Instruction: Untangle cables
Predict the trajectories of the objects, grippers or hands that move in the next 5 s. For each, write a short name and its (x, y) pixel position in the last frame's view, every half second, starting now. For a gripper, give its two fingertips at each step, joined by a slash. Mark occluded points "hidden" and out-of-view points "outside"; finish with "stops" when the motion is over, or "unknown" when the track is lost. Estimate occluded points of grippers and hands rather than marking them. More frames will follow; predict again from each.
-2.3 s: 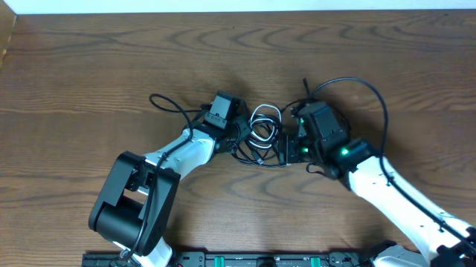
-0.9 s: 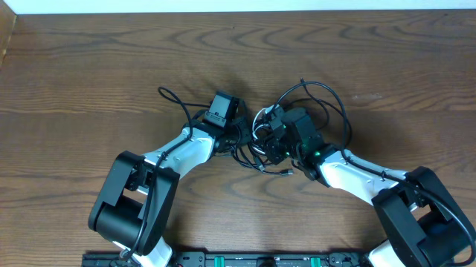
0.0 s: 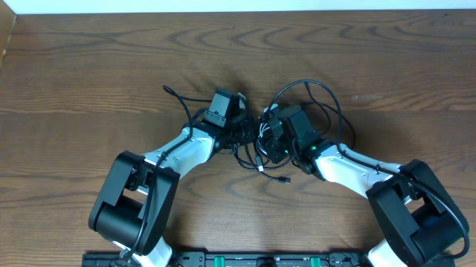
white cable: (266, 136) (264, 136) (265, 133) (271, 131) (278, 107) (250, 108) stops
black cable: (277, 139) (277, 139) (273, 137) (271, 136) (273, 129) (268, 128) stops
robot's left gripper: (258, 132)/(259, 132) (253, 129)/(254, 128) (260, 117)/(261, 116) (258, 119)/(258, 118) (227, 132)/(228, 131) (224, 131)/(225, 130) (224, 131)/(225, 130) (223, 132)/(224, 131) stops
robot's right gripper: (261, 142)/(270, 136) (261, 142)/(270, 137) (261, 141)/(270, 135) (277, 130)/(277, 130) (359, 83)/(359, 83) (346, 106)/(356, 108) (286, 118)/(303, 116) (283, 106)/(293, 105) (280, 116)/(280, 116) (274, 123)/(274, 123) (262, 118)/(263, 118)

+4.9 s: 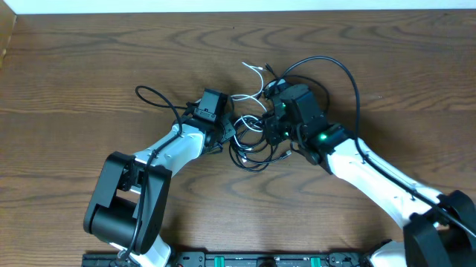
robot's left gripper: (223, 134)/(224, 134) (223, 135)/(224, 134) (223, 136)/(224, 135) (225, 138)/(226, 138) (227, 142)/(228, 141) (228, 142)/(229, 142) (228, 142)/(229, 142) (228, 142)/(229, 141) (228, 142)/(229, 142) (228, 142)/(229, 142) (221, 153)/(222, 153)
robot's right gripper: (264, 117)/(264, 117) (259, 117)/(263, 116) (261, 115)/(267, 112) (258, 116)/(266, 113) (254, 122)/(265, 117) (251, 135)/(264, 128) (254, 137)/(269, 128) (245, 141)/(258, 132) (252, 137)/(252, 137) (264, 101)/(264, 101) (316, 74)/(316, 74)

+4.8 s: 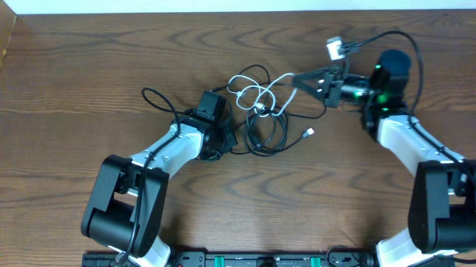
white cable: (261, 95) (249, 116) (260, 115) (268, 113) stops
black cable: (267, 123) (262, 133) (271, 133) (277, 133) stops
robot's left gripper: (227, 149)/(228, 148) (208, 156)/(209, 156) (227, 143)/(228, 143) (244, 146)/(245, 146) stops
robot's right gripper: (298, 79)/(298, 79) (330, 91)/(330, 91) (316, 117)/(316, 117) (287, 129)/(287, 129) (279, 127)/(281, 126) (271, 128)/(271, 128) (255, 136)/(262, 134) (258, 139)/(269, 136) (272, 133)/(281, 132) (286, 125)/(301, 126) (259, 134)/(271, 135)

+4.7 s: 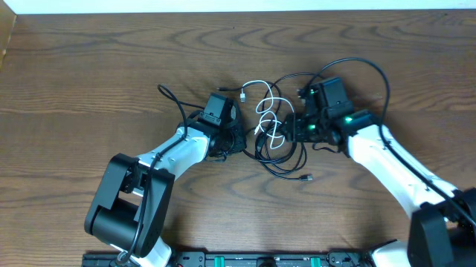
white cable: (270, 114) (269, 113) (271, 107) (293, 104) (316, 102) (341, 106) (344, 109) (344, 109) (343, 111) (335, 110) (317, 105)
black cable: (279, 134) (279, 134) (280, 136) (292, 134) (307, 135) (334, 142) (339, 144) (339, 144) (339, 144) (335, 142) (314, 133)
robot's left gripper: (242, 145)/(243, 144) (241, 145)/(243, 144) (241, 145)/(243, 144) (241, 145)/(243, 144) (228, 138)/(230, 138) (216, 122)/(228, 115) (267, 139)/(286, 139) (286, 131)/(314, 139) (295, 126)/(321, 133) (303, 139)/(311, 142) (280, 130)/(281, 130)
robot's right gripper: (280, 129)/(296, 130) (258, 135)/(258, 135) (269, 104)/(269, 104) (323, 80)/(323, 80) (347, 78)/(347, 78) (358, 90)/(358, 90) (341, 93)/(341, 93) (340, 94)/(340, 94) (340, 97)/(340, 97) (332, 99)/(332, 99) (329, 99)/(329, 99)

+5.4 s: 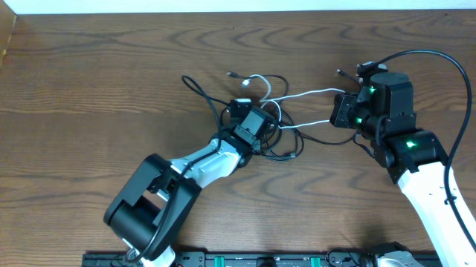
white cable: (294, 102) (305, 94) (298, 102) (292, 111) (292, 111) (292, 111) (297, 115) (288, 113) (286, 111) (285, 105) (285, 105)
black cable: (281, 127) (279, 126) (283, 129) (288, 132) (288, 132) (288, 132) (290, 135) stops
robot's left gripper: (240, 130)/(241, 130) (230, 128)/(231, 128) (240, 130)/(241, 130) (244, 132)/(245, 133) stops
robot's right gripper: (337, 98)/(337, 98) (372, 82)/(372, 82) (354, 97)/(368, 102) (285, 110)/(301, 109) (278, 118)/(286, 118) (283, 118)/(283, 118) (298, 102)/(298, 102) (305, 104)/(309, 104) (275, 136)/(281, 135) (307, 116)/(318, 118) (294, 123)/(304, 125)

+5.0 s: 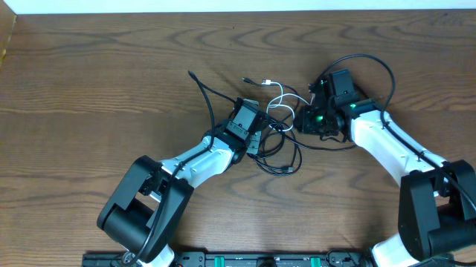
white cable: (285, 105) (285, 105) (284, 106) (283, 107) (285, 104) (283, 104) (283, 100) (294, 85) (289, 106) (286, 113) (286, 113)
robot's right gripper: (294, 123)/(304, 125) (286, 131)/(293, 132) (283, 126)/(286, 126) (284, 131)/(284, 131) (280, 130)/(280, 130) (281, 116)/(281, 116) (278, 81)/(278, 81) (319, 44)/(319, 44) (364, 24)/(364, 24) (331, 73)/(341, 79) (299, 122)/(310, 127)

